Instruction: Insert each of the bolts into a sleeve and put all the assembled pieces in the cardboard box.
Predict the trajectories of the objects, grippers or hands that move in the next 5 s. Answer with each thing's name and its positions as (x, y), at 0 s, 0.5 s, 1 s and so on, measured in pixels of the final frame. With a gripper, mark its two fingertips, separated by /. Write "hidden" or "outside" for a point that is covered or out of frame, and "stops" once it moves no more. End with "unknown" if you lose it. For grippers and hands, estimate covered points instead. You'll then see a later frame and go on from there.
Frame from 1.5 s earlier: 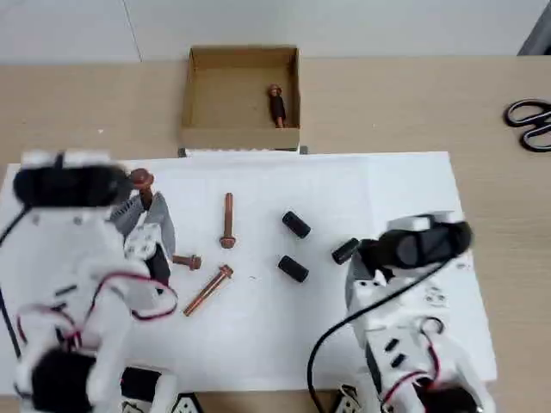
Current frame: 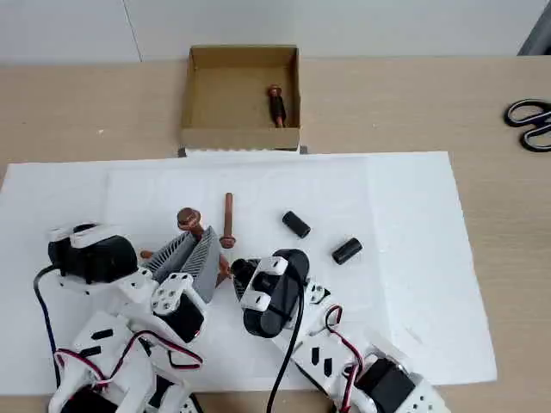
copper flange bolt: (206, 240) (210, 235) (214, 229) (218, 226) (224, 228) (231, 236) (235, 249) (243, 258) (258, 261) (271, 252) (285, 243)
black cylindrical sleeve: (243, 271) (247, 265) (251, 260) (253, 256) (253, 257) (252, 260) (251, 262) (252, 265) (258, 261) (271, 252) (285, 243)
left gripper: (193, 231)/(211, 226) (197, 225)/(215, 221) (201, 220)/(219, 216) (205, 216)/(222, 211) (210, 217)/(228, 212) (219, 226)/(236, 221) (225, 240)/(241, 236) (231, 247)/(250, 245) (227, 241)/(258, 251) (195, 239)/(219, 244) (164, 237)/(179, 238)
right gripper: (233, 275)/(253, 260) (236, 269)/(255, 253) (239, 263)/(257, 246) (240, 260)/(259, 242) (240, 261)/(258, 243) (240, 262)/(256, 244) (240, 263)/(254, 244) (241, 263)/(256, 244) (246, 258)/(262, 238) (259, 250)/(277, 232) (271, 241)/(292, 226)

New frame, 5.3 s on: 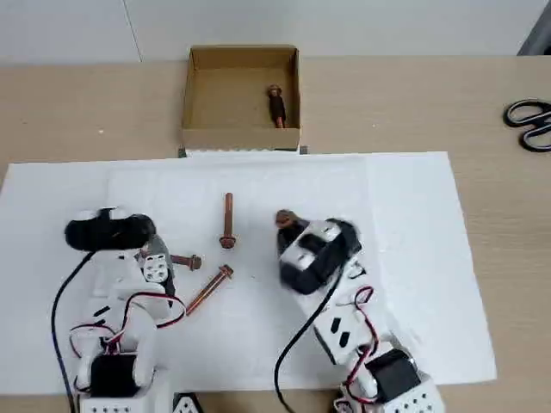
copper flange bolt: (294, 237) (289, 186) (284, 134) (277, 98) (264, 86) (259, 82) (258, 96) (269, 100) stops
black cylindrical sleeve: (293, 237) (289, 187) (285, 136) (277, 101) (265, 90) hidden hidden hidden hidden hidden (275, 114)
left gripper: (145, 236)/(156, 234) (149, 240)/(160, 239) (154, 244)/(165, 243) stops
right gripper: (279, 236)/(301, 223) (276, 185)/(298, 174) (272, 135)/(294, 124) (265, 101)/(287, 90) (253, 90)/(274, 79) (246, 85)/(277, 68) (248, 98)/(285, 79) (254, 133)/(289, 116) (259, 162)/(294, 146) (264, 190)/(298, 173) (269, 215)/(303, 198)

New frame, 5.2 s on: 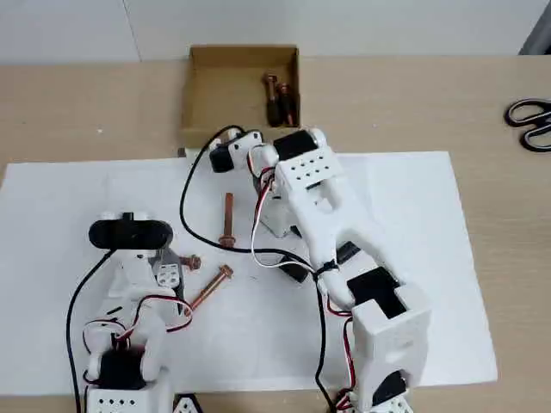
black cylindrical sleeve: (296, 225) (296, 225) (299, 224) (299, 222) (297, 223) hidden hidden hidden (375, 247) (382, 261) (392, 261)
left gripper: (157, 247)/(168, 246) (157, 247)/(168, 246) (157, 247)/(168, 246) (157, 247)/(168, 246) (157, 247)/(168, 246) (157, 247)/(168, 246) (157, 247)/(168, 246) (147, 241)/(159, 240) (125, 237)/(139, 235) (136, 233)/(158, 235) (174, 244)/(200, 254)
right gripper: (271, 221)/(305, 204) (276, 230)/(308, 212) (290, 230)/(307, 213) (291, 229)/(307, 213) (289, 229)/(304, 214) (284, 213)/(301, 199) (294, 200)/(313, 190) (326, 215)/(348, 209) (364, 250)/(387, 248) (370, 263)/(394, 263) (380, 262)/(404, 264)

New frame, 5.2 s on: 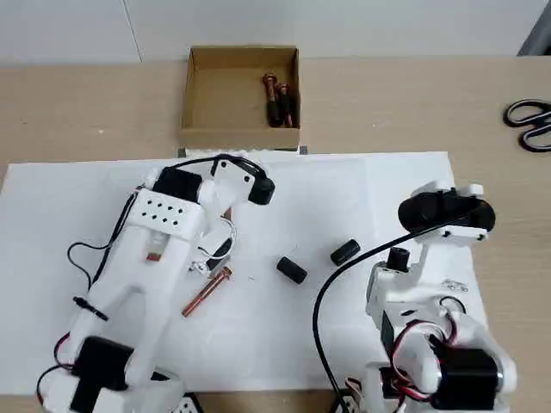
copper flange bolt: (207, 292) (207, 292) (207, 292) (207, 292) (207, 283) (208, 271) hidden (149, 214) (180, 210) (212, 210) (253, 220)
black cylindrical sleeve: (398, 261) (399, 261) (399, 261) (399, 261) (399, 261) (398, 260) (393, 253) (374, 244) (326, 247) (286, 251) (277, 257)
left gripper: (191, 255)/(216, 268) (201, 268)/(223, 284) (202, 276)/(221, 294) (205, 284)/(221, 299) (208, 276)/(221, 288) (200, 255)/(214, 266) (166, 222)/(181, 227) (147, 202)/(166, 203) (170, 198)/(188, 194) (197, 197)/(215, 190) (238, 209)/(257, 200)
right gripper: (386, 261)/(410, 264) (387, 261)/(411, 264) (387, 261)/(411, 264) (387, 261)/(411, 264) (387, 261)/(411, 264) (386, 260)/(410, 263) (380, 254)/(405, 253) (359, 245)/(384, 239) (313, 250)/(336, 240) (273, 254)/(296, 242) (263, 261)/(286, 246)

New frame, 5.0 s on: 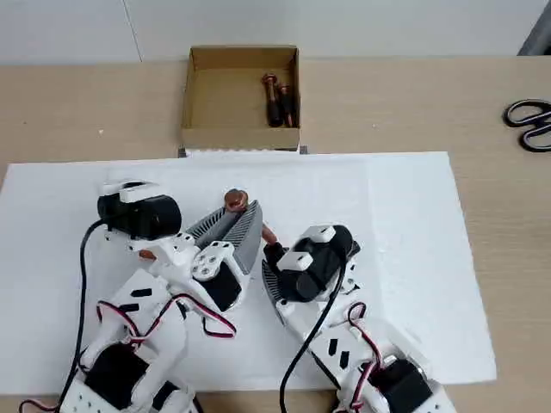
copper flange bolt: (253, 220) (253, 222) (258, 231) (269, 249) (273, 257) (275, 263) (286, 261) (303, 250) (322, 219) (304, 147) (272, 105)
black cylindrical sleeve: (277, 257) (276, 257) (276, 257) (277, 259) hidden hidden hidden (309, 248) (321, 222) (303, 149) (271, 105)
left gripper: (238, 209)/(257, 200) (238, 210)/(257, 201) (243, 219)/(261, 211) (254, 238)/(272, 231) (258, 246)/(278, 240) (255, 238)/(280, 245) (215, 239)/(238, 250) (152, 251)/(166, 254) (128, 264)/(139, 264) stops
right gripper: (263, 261)/(286, 246) (263, 261)/(285, 246) (263, 262)/(284, 246) (264, 262)/(284, 246) (263, 264)/(282, 247) (264, 266)/(283, 248) (274, 262)/(294, 246) (289, 254)/(311, 239) (306, 214)/(330, 208) (288, 144)/(312, 136) (258, 105)/(280, 95)

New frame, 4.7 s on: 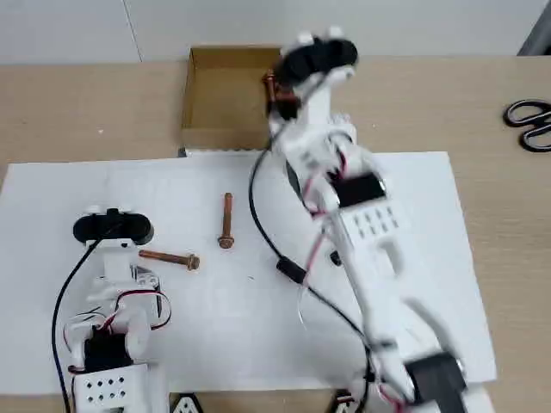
copper flange bolt: (290, 112) (259, 101) (241, 95) hidden hidden hidden (263, 121) stops
black cylindrical sleeve: (289, 113) (258, 100) (239, 93) hidden hidden hidden (263, 120) stops
right gripper: (275, 110)/(298, 102) (246, 101)/(268, 91) (229, 96)/(257, 83) (236, 99)/(274, 86) (250, 110)/(288, 103) (266, 141)/(304, 140) (296, 190)/(333, 193) (322, 226)/(357, 234) (331, 230)/(363, 245) (337, 234)/(366, 255) (335, 238)/(360, 261)

